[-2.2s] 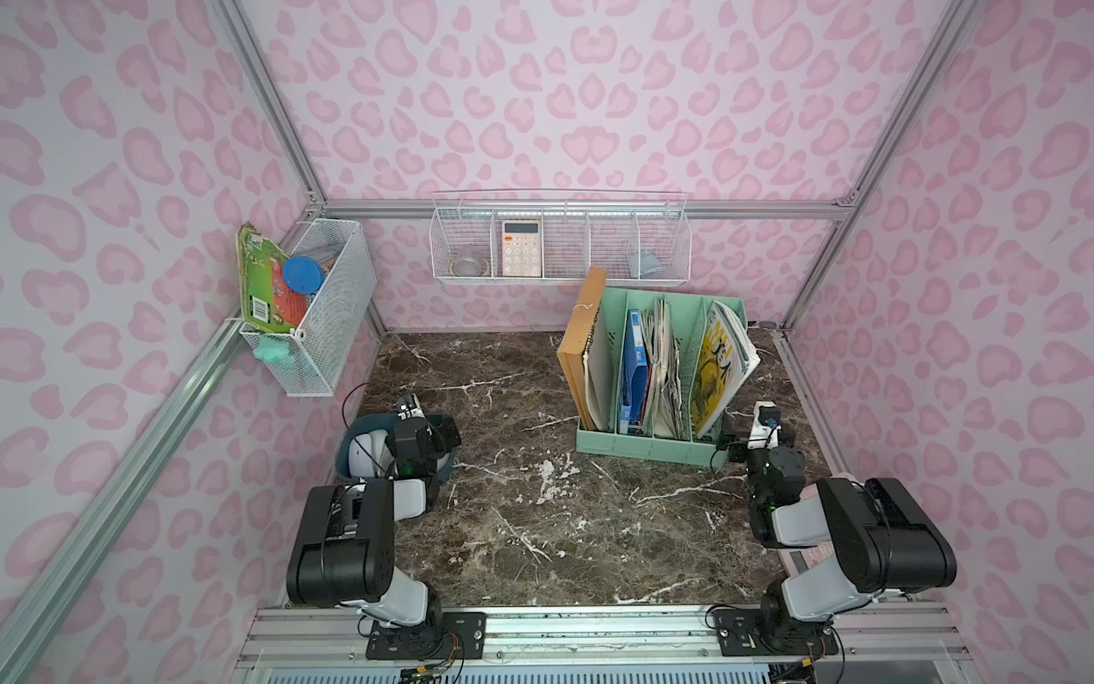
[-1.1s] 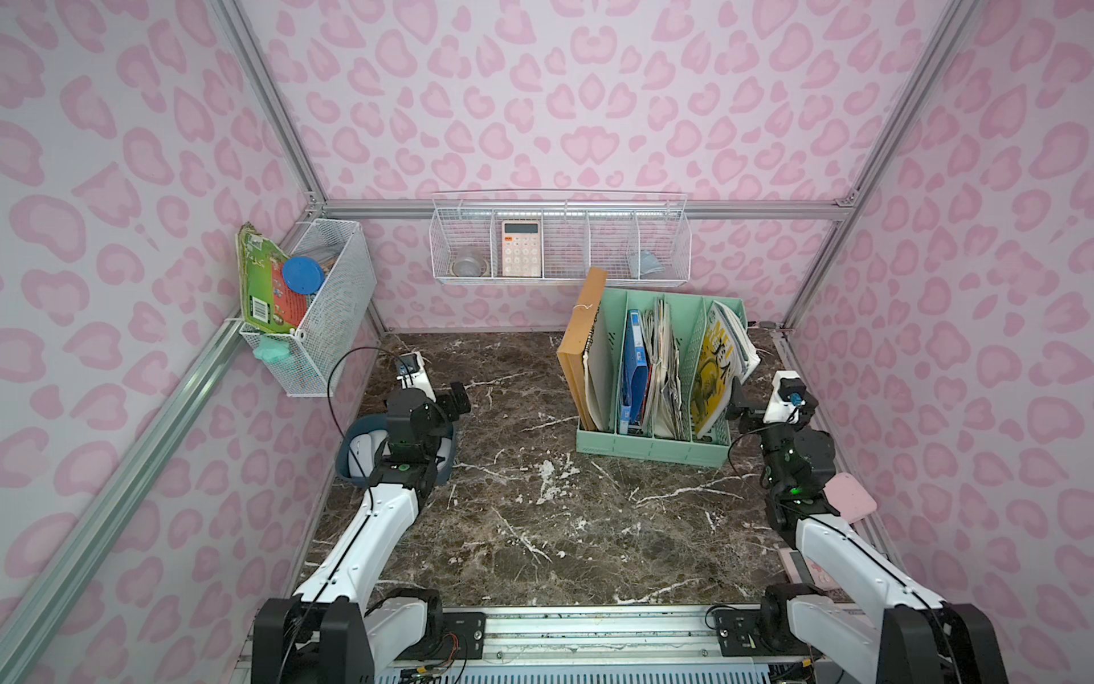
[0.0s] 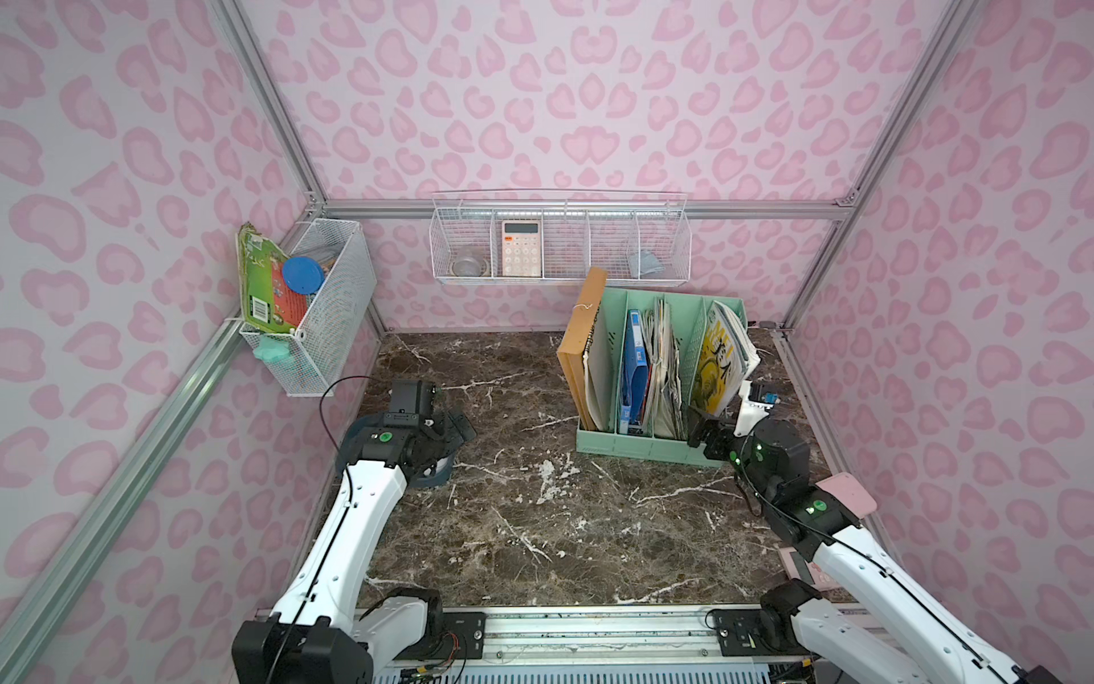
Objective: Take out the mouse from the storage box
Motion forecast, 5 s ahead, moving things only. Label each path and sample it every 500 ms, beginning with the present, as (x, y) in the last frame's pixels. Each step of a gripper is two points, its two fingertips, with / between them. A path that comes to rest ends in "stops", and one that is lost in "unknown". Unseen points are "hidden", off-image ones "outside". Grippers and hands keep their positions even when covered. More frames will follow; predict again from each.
teal storage box: (397, 450) (397, 450) (397, 450) (413, 453) (441, 463) (469, 476) (492, 491) (496, 494) (496, 494) (503, 494) (524, 491)
black mouse: hidden hidden hidden hidden hidden hidden hidden (525, 489) (525, 489) (533, 488) (555, 484)
large white mouse: hidden (362, 455) (362, 455) (379, 459) (406, 468) (433, 480) (455, 493) (456, 496) (456, 496) (463, 495) (486, 494)
silver mouse: hidden hidden hidden hidden hidden hidden hidden (504, 503) (504, 503) (512, 502) (535, 498)
silver mouse: hidden hidden hidden hidden hidden hidden hidden (485, 501) (485, 501) (494, 500) (517, 497)
white mouse: hidden hidden (378, 451) (393, 454) (421, 462) (448, 474) (470, 488) (472, 491) (472, 491) (479, 490) (501, 487)
white mouse: (438, 453) hidden (438, 453) (452, 459) hidden hidden hidden (535, 508) (535, 508) (542, 506) (565, 501)
robot's left gripper: (428, 455)/(467, 426) (438, 460)/(477, 434) (445, 454)/(482, 429) (472, 454)/(505, 436) (496, 477)/(523, 466) (523, 500)/(547, 495) (547, 511)/(577, 511) (417, 492)/(462, 466) (416, 500)/(450, 464) (440, 484)/(470, 453) (476, 477)/(509, 451)
robot's right gripper: (690, 407)/(733, 413) (651, 431)/(694, 428) (642, 441)/(685, 437) (637, 447)/(679, 442) (618, 458)/(661, 451) (612, 465)/(656, 461) (621, 473)/(665, 475) (581, 488)/(624, 484) (552, 498)/(595, 491) (545, 494)/(585, 490) (557, 488)/(596, 488)

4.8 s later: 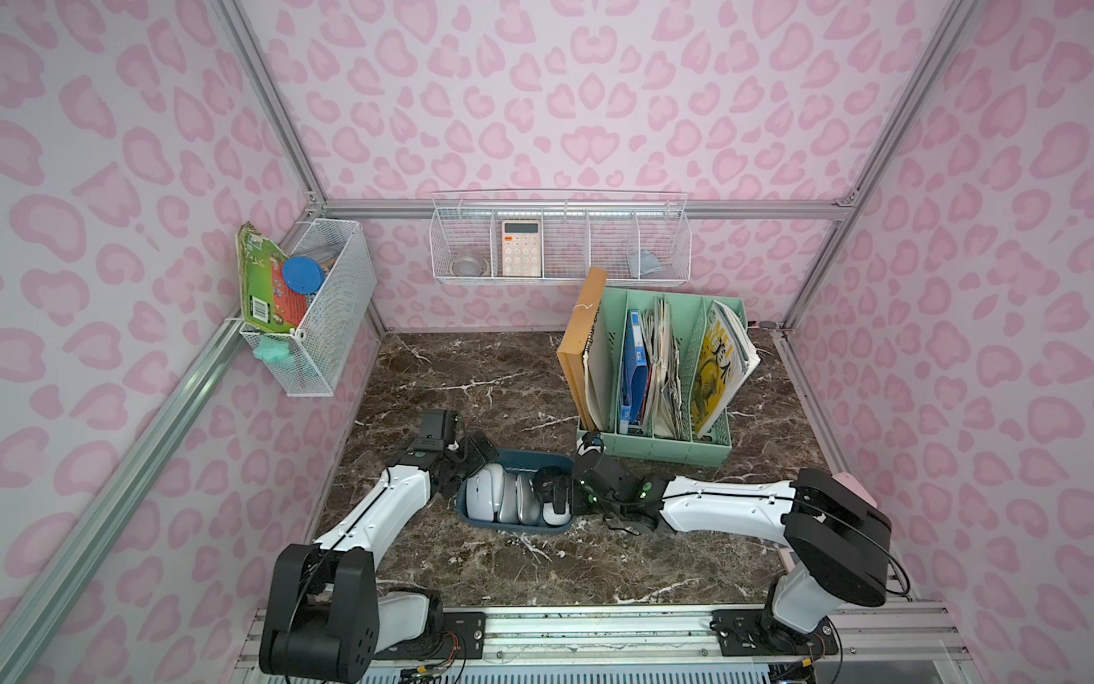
teal storage box: (516, 492) (537, 489) (542, 487) (569, 486) (578, 487) (587, 486) stops
black mouse: (547, 486) (566, 481) (569, 481) (595, 479) (603, 480) (611, 481) stops
large white mouse: (479, 494) (497, 494) (503, 494) (530, 492) (538, 492) (548, 492) stops
silver mouse: (527, 499) (547, 496) (552, 496) (578, 494) (585, 494) (594, 494) stops
silver mouse: (509, 498) (528, 496) (533, 496) (561, 494) (568, 494) (577, 494) stops
white mouse: (494, 487) (511, 487) (516, 487) (544, 487) (552, 487) (562, 487) stops
white mouse: (557, 503) (576, 498) (581, 496) (607, 494) (615, 496) (625, 493) stops
robot's left gripper: (463, 478)/(495, 450) (479, 477)/(512, 451) (486, 487)/(519, 462) (516, 483)/(552, 463) (519, 487)/(556, 469) (530, 487)/(568, 470) (519, 485)/(558, 469) (474, 492)/(517, 476) (465, 495)/(509, 480) (464, 497)/(508, 482) (475, 494)/(518, 482)
robot's right gripper: (549, 491)/(589, 489) (565, 491)/(604, 492) (566, 486)/(603, 488) (585, 488)/(624, 490) (603, 488)/(643, 490) (601, 474)/(644, 468) (605, 478)/(640, 467) (601, 482)/(631, 467) stops

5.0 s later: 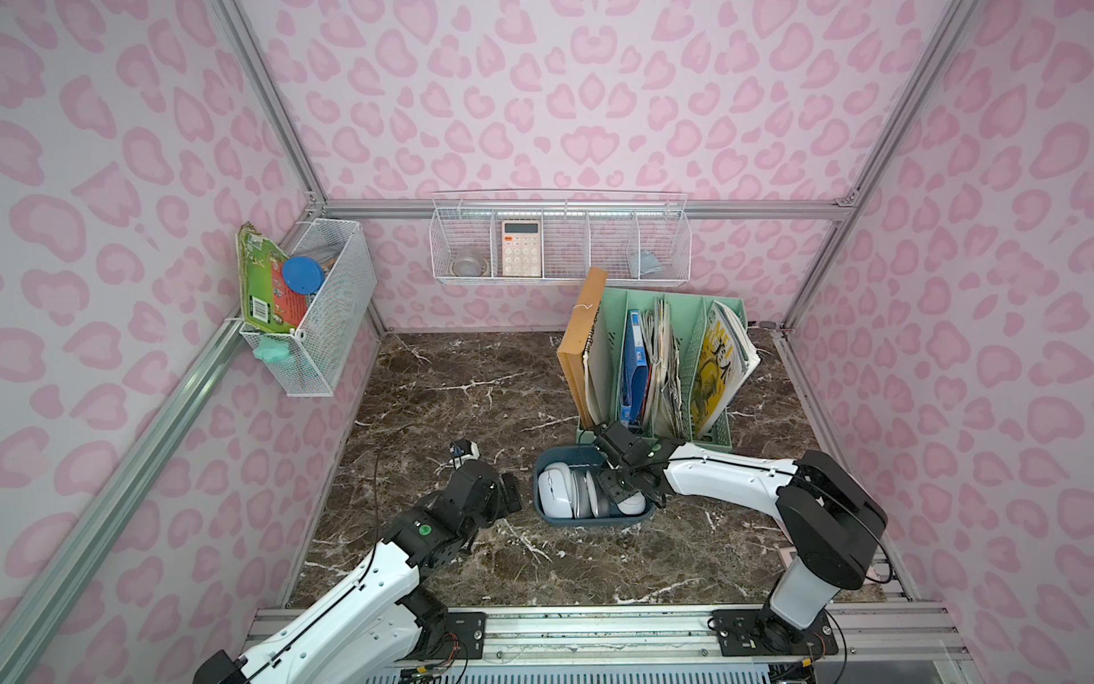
black mouse: (617, 484) (615, 484) (615, 491) (631, 538) (638, 564) stops
robot's left gripper: (475, 494)/(518, 482) (480, 492)/(523, 481) (481, 495)/(523, 482) (493, 500)/(533, 485) (514, 507)/(557, 496) (518, 509)/(562, 499) (531, 506)/(574, 498) (533, 492)/(575, 486) (543, 486)/(580, 483) (544, 488)/(574, 486) (545, 493)/(571, 491)
robot's right gripper: (606, 485)/(629, 471) (603, 482)/(626, 468) (602, 486)/(627, 471) (620, 542)/(649, 530) (628, 575)/(656, 568) (629, 575)/(657, 571) (622, 572)/(653, 567) (644, 550)/(679, 545) (669, 514)/(699, 514) (657, 518)/(694, 513) (656, 515)/(692, 510)

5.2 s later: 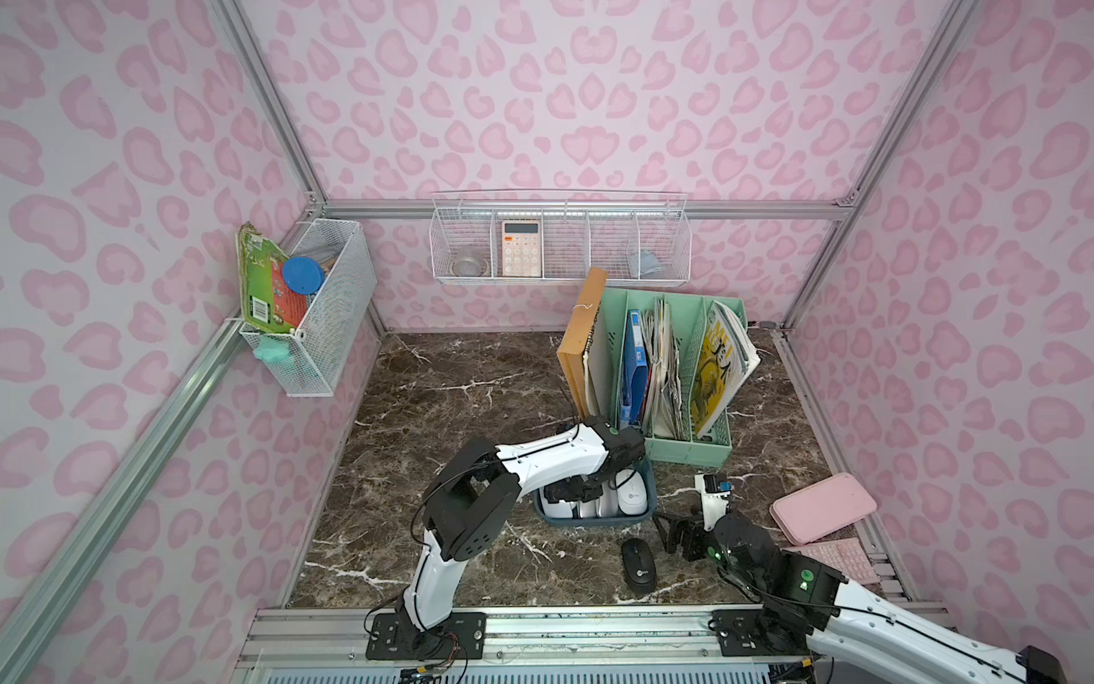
large white mouse: (557, 492) (556, 492) (558, 492) (563, 491) (561, 491) hidden (508, 547) (511, 547) (519, 546) (528, 545) (530, 544)
robot's left gripper: (545, 495)/(570, 492) (549, 496)/(564, 495) (545, 502)/(559, 501) (557, 493)/(569, 492) (540, 492)/(554, 491) (485, 526)/(499, 524) (493, 545)/(506, 546) (500, 550)/(512, 551) (509, 548)/(531, 548) (478, 522)/(518, 516) (445, 515)/(491, 509)
robot's right gripper: (653, 515)/(690, 510) (652, 513)/(689, 507) (653, 512)/(689, 507) (653, 512)/(689, 508) (649, 511)/(686, 506) (638, 504)/(678, 498) (635, 506)/(674, 500) (635, 507)/(674, 502) (634, 506)/(674, 500) (625, 491)/(666, 484) (595, 492)/(635, 481)

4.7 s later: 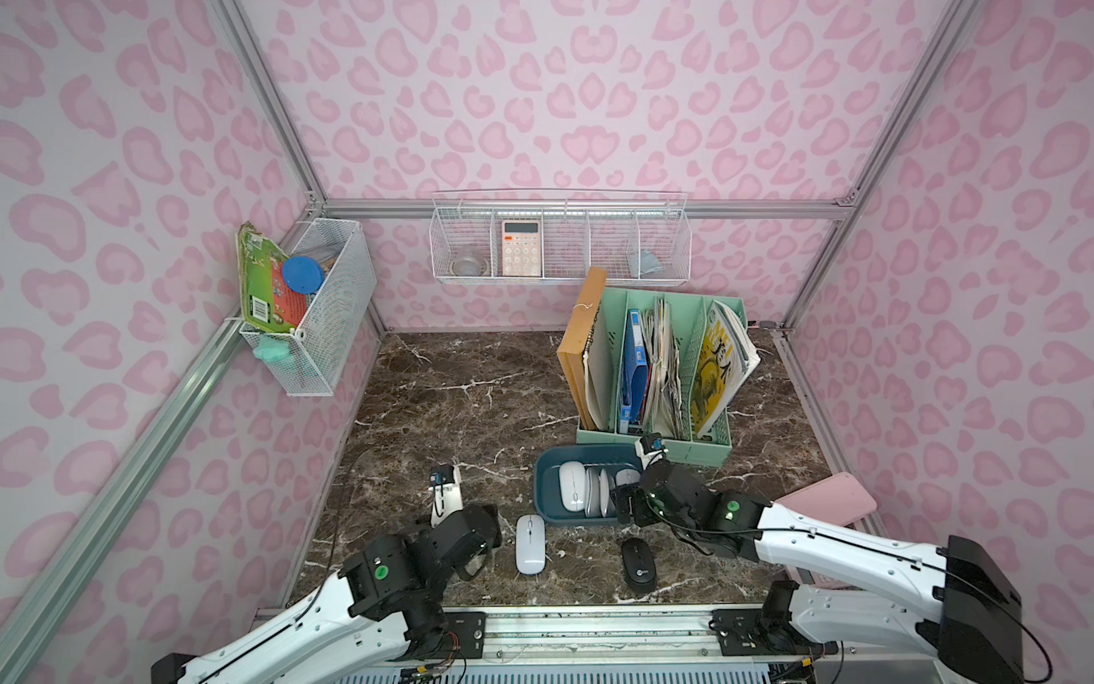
robot's right gripper: (611, 493)/(653, 482) (598, 495)/(632, 486) (596, 496)/(620, 489) (598, 500)/(618, 493) (599, 498)/(611, 493) (598, 493)/(610, 488) (614, 473)/(627, 470) (683, 476)/(696, 475) (696, 494)/(709, 495) (692, 501)/(706, 501) (676, 500)/(696, 499)

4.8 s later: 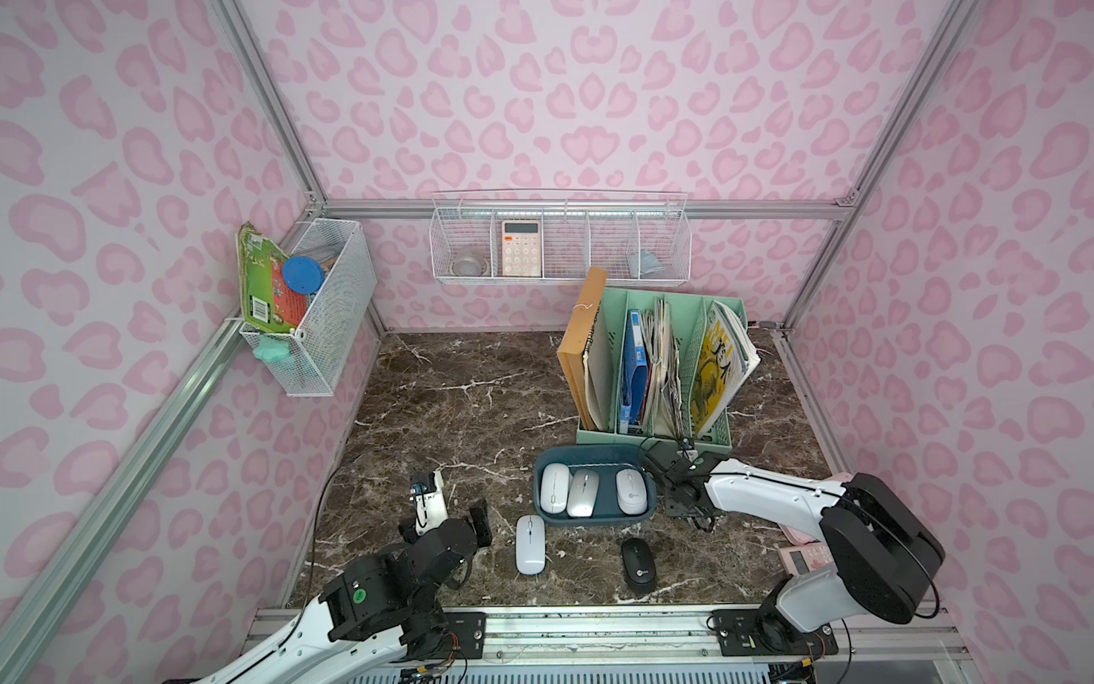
silver mouse: (583, 492) (583, 492) (583, 492) (583, 492) (583, 492) (583, 492) (583, 492) (582, 492) (581, 489) (578, 493) (573, 529)
robot's left gripper: (437, 511)/(485, 502) (438, 511)/(487, 502) (462, 501)/(511, 495) (537, 479)/(583, 480) (569, 478)/(606, 482) (571, 485)/(607, 491) (573, 489)/(602, 494) (572, 487)/(599, 491) (570, 481)/(598, 485) (566, 479)/(595, 482) (558, 512)/(589, 516)

